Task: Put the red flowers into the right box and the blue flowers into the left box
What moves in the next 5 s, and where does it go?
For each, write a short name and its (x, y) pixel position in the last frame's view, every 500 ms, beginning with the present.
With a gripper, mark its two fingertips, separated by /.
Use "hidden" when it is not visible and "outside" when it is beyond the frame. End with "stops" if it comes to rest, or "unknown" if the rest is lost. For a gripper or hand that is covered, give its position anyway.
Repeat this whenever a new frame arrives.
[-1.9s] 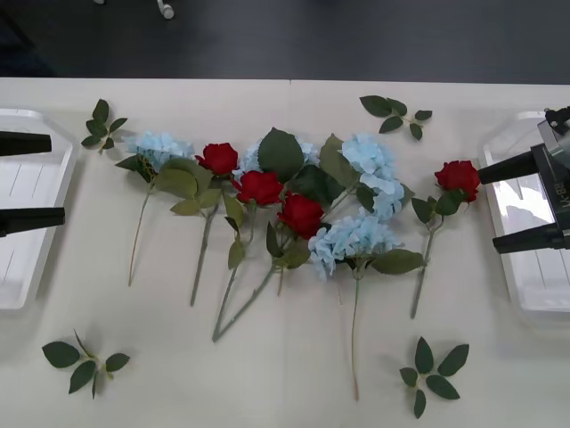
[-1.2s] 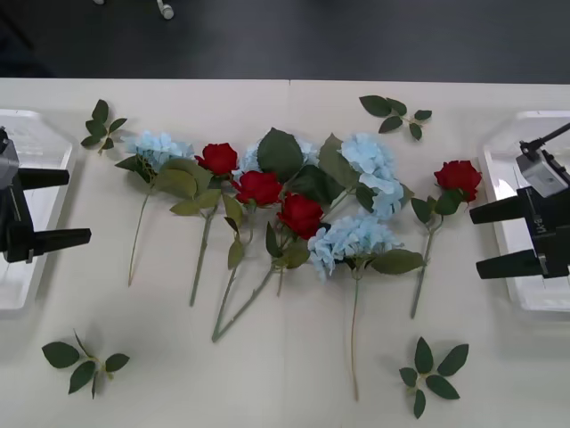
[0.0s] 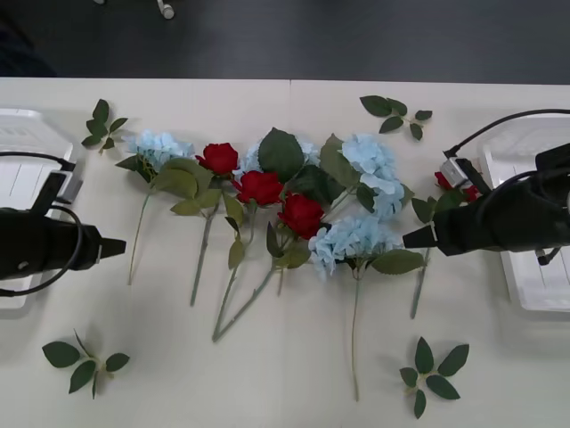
blue hydrangea: (159, 185) (159, 185) (159, 185) (159, 185) (156, 182) (136, 164) (97, 144) (25, 136) hidden hidden (5, 185)
red rose: (442, 216) (441, 216) (440, 216) (439, 215) (437, 211) (441, 208) (434, 212) (455, 221) (525, 207) hidden hidden
robot's left gripper: (122, 246)/(79, 237) (141, 228)/(97, 224) (153, 220)/(108, 218) (164, 219)/(121, 216) (155, 220)/(134, 218) (148, 219)/(148, 219) (94, 188)/(94, 188) outside outside outside outside
robot's right gripper: (407, 241)/(442, 234) (432, 226)/(472, 236) (429, 232)/(467, 249) (418, 236)/(456, 255) (414, 218)/(454, 237) (432, 217)/(450, 223) (434, 222)/(435, 222) (448, 234)/(449, 234) (545, 218)/(546, 218) outside outside

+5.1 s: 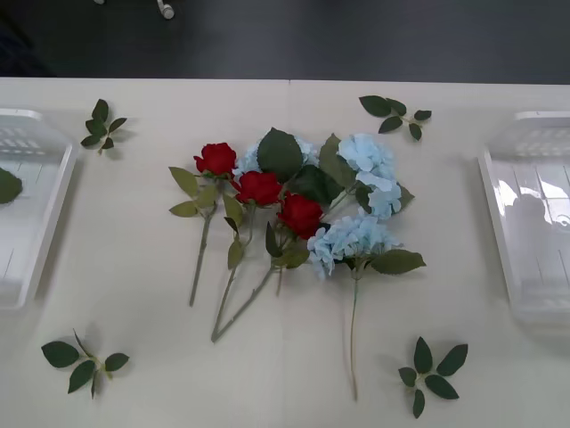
red rose: (204, 202) (204, 202) (204, 202) (204, 202) (204, 202) (204, 202) (204, 202) (203, 202) (203, 202) (199, 195) (184, 164)
robot's left gripper: outside (8, 201)/outside (103, 201)/(51, 203) (163, 203)/(113, 192) (204, 202)/(159, 194) (220, 205)/(178, 196) (231, 208)/(189, 199) (226, 212)/(184, 202) (211, 209)/(194, 205) (204, 202)/(204, 202) (187, 175)/(186, 175)
robot's right gripper: outside outside outside (519, 178)/(551, 195) (479, 191)/(510, 201) (460, 251)/(487, 247) (431, 289)/(455, 275) (413, 334)/(437, 314) (406, 334)/(429, 313) (420, 309)/(444, 292) (449, 261)/(470, 246)

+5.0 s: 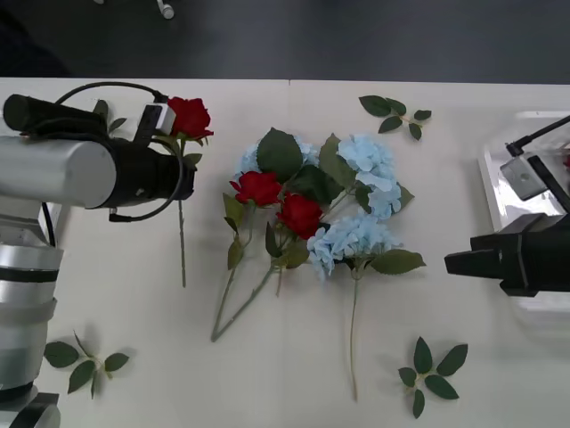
red rose: (184, 164) (180, 139) (191, 122) (202, 111) stops
robot's left gripper: (187, 175)/(186, 175) (187, 161)/(186, 161) (207, 154)/(207, 153) (232, 149)/(232, 148) stops
robot's right gripper: (449, 261)/(470, 246) (434, 228)/(453, 210) (365, 266)/(385, 242) (342, 259)/(375, 221) (286, 251)/(319, 212) (256, 246)/(290, 209) (236, 233)/(271, 197) (242, 228)/(265, 204) (242, 203)/(242, 203) (239, 202)/(241, 201) (225, 214)/(255, 190)

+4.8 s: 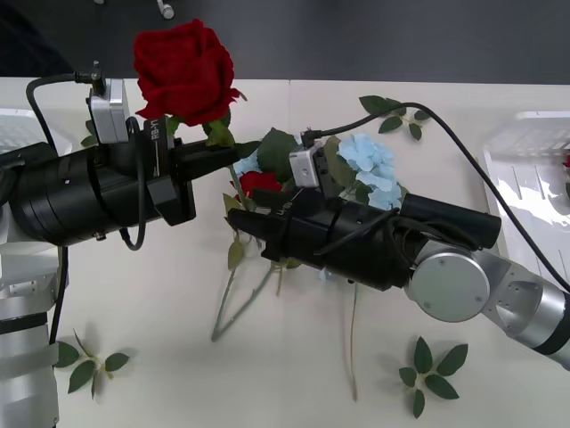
red rose: (199, 110) (199, 110) (199, 110) (206, 104) (217, 95) (268, 96) (409, 66) (529, 70) (558, 100) (567, 126) (559, 147)
robot's left gripper: (234, 147)/(234, 146) (234, 147)/(234, 146) (234, 147)/(234, 146) (234, 147)/(234, 146) (236, 156)/(231, 136) (241, 177)/(227, 118) (244, 178)/(229, 121) (221, 192)/(201, 140) (200, 200)/(172, 159) (225, 227)/(184, 204) (247, 248)/(201, 232)
robot's right gripper: (230, 210)/(251, 193) (225, 214)/(255, 190) (205, 222)/(235, 196) (216, 209)/(218, 207) (219, 201)/(220, 200) (251, 203)/(252, 202) (375, 152)/(375, 151) (502, 156)/(502, 156) (562, 192)/(563, 192) outside outside

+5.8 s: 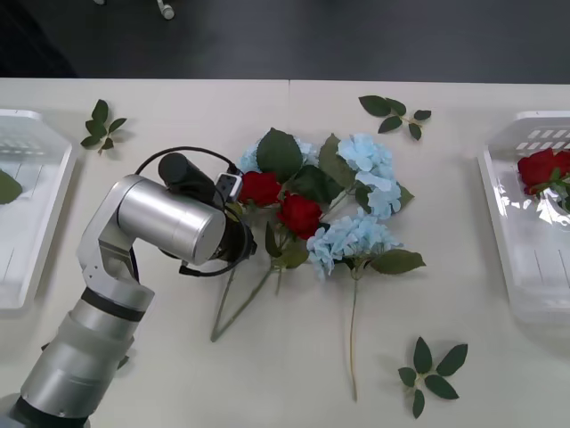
red rose: (245, 232) (241, 230) (237, 227) (246, 187) (257, 125) (253, 88) (233, 87) (205, 92) stops
robot's left gripper: (252, 247)/(208, 234) (256, 251)/(215, 236) (240, 248)/(236, 247) (253, 209)/(252, 209) (260, 153)/(259, 152) (262, 129)/(262, 128) (249, 150)/(249, 149) (227, 162)/(227, 161) stops
robot's right gripper: outside (507, 155)/(532, 162) (472, 143)/(490, 146) (413, 191)/(429, 183) (349, 241)/(369, 220) (334, 259)/(358, 230) (319, 250)/(348, 218) (265, 250)/(297, 215) (219, 229)/(254, 196) (214, 224)/(238, 202) (226, 213)/(227, 212)

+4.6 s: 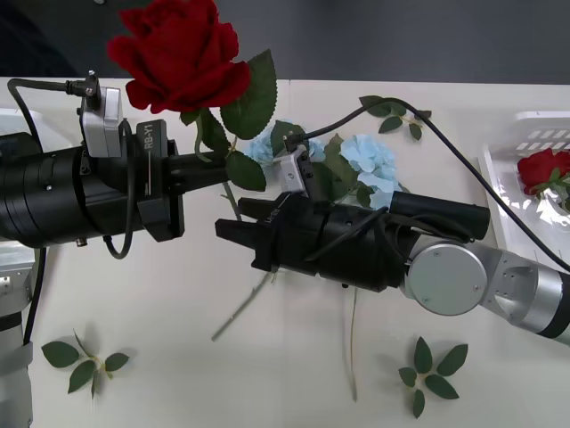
red rose: (203, 92) (201, 95) (253, 84) (317, 89) (443, 88) (535, 100) hidden hidden hidden (563, 152) (563, 152)
robot's left gripper: (231, 164)/(231, 163) (231, 164)/(231, 163) (235, 193)/(227, 137) (237, 202)/(226, 130) (233, 198)/(214, 139) (238, 194)/(207, 154) (262, 220)/(221, 195) (257, 262)/(212, 236) (265, 268)/(220, 248) (277, 268)/(235, 246) (281, 274)/(240, 251)
robot's right gripper: (217, 221)/(235, 205) (226, 213)/(227, 212) (227, 210)/(228, 209) (283, 207)/(283, 207) (397, 202)/(397, 201) (503, 209)/(503, 209) outside outside outside outside outside

